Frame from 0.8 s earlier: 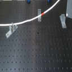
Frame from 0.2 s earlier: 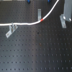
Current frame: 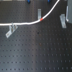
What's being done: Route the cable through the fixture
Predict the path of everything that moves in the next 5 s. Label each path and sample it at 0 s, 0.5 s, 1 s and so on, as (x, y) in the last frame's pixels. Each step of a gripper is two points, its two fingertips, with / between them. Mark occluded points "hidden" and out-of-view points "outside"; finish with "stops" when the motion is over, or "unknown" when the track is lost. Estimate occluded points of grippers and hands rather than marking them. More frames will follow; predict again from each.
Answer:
white cable with red tape: (34, 23) (39, 21) (44, 22) (41, 21) (39, 19) (37, 18) (37, 18) (37, 19) (36, 19) (36, 20) (36, 20)
robot gripper: outside outside (64, 7)/(64, 6) (60, 9)/(59, 8) (56, 11)/(55, 10) (53, 13)/(53, 12) (52, 14)/(51, 13) (51, 14)/(51, 13) (52, 15)/(51, 13) (52, 16)/(52, 15) (52, 17)/(52, 15)

